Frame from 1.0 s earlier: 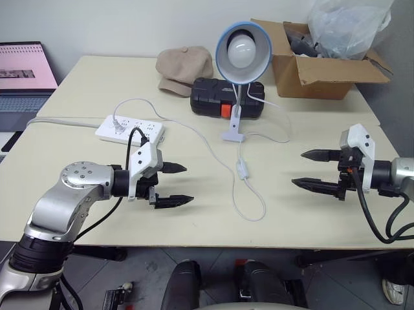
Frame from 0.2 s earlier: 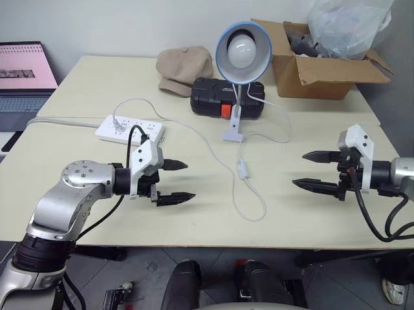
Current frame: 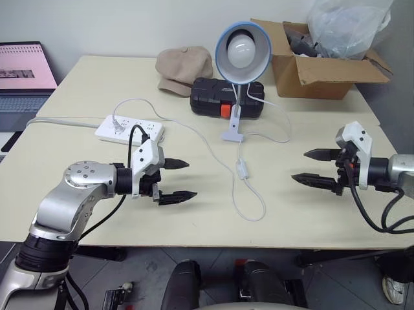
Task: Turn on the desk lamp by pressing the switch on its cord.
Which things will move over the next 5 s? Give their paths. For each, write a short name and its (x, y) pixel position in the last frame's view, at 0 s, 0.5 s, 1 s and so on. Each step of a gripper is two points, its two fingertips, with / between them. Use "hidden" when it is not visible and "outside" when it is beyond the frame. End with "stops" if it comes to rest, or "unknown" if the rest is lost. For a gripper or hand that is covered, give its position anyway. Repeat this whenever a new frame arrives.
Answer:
white inline cord switch: (242, 169) (242, 169) (242, 169) (242, 169) (242, 169) (245, 157) (251, 141) (249, 136) (246, 139) (243, 141) (241, 141)
left gripper: (190, 165)/(197, 193) (194, 167)/(201, 197) (199, 171)/(206, 201) (199, 174)/(206, 203) (199, 173)/(206, 203) (208, 161)/(216, 188) (218, 146)/(228, 169) (234, 141)/(243, 158) (240, 137)/(250, 150) (242, 139)/(252, 152) (245, 144)/(253, 152)
right gripper: (303, 154)/(291, 176) (267, 151)/(255, 155) (242, 167)/(233, 167) (238, 164)/(228, 162) (237, 165)/(229, 163) (241, 150)/(236, 148) (248, 133)/(245, 130) (246, 127)/(243, 124) (243, 129)/(240, 126) (239, 132)/(235, 130) (236, 132)/(233, 130)

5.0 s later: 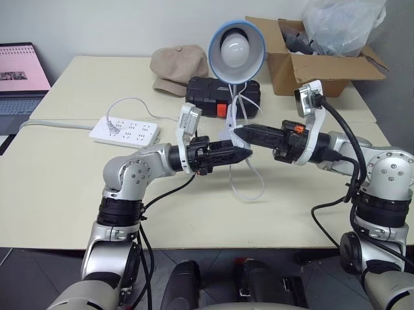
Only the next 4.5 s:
white inline cord switch: (241, 141) (240, 139) (241, 141) (241, 141) (241, 141) (239, 141) (244, 144) (246, 156) (232, 160) (232, 160)
left gripper: (245, 144)/(253, 152) (246, 147)/(253, 152) (242, 143)/(251, 154) (246, 145)/(255, 156) (248, 148)/(254, 150) (245, 148)/(252, 155) (228, 147)/(234, 168) (208, 174)/(209, 200) (204, 167)/(208, 191) (188, 164)/(193, 187)
right gripper: (236, 132)/(233, 130) (235, 129)/(232, 126) (236, 131)/(233, 129) (236, 132)/(233, 130) (236, 131)/(233, 129) (235, 132)/(232, 130) (240, 133)/(237, 131) (245, 149)/(241, 146) (250, 134)/(237, 139) (274, 151)/(267, 178)

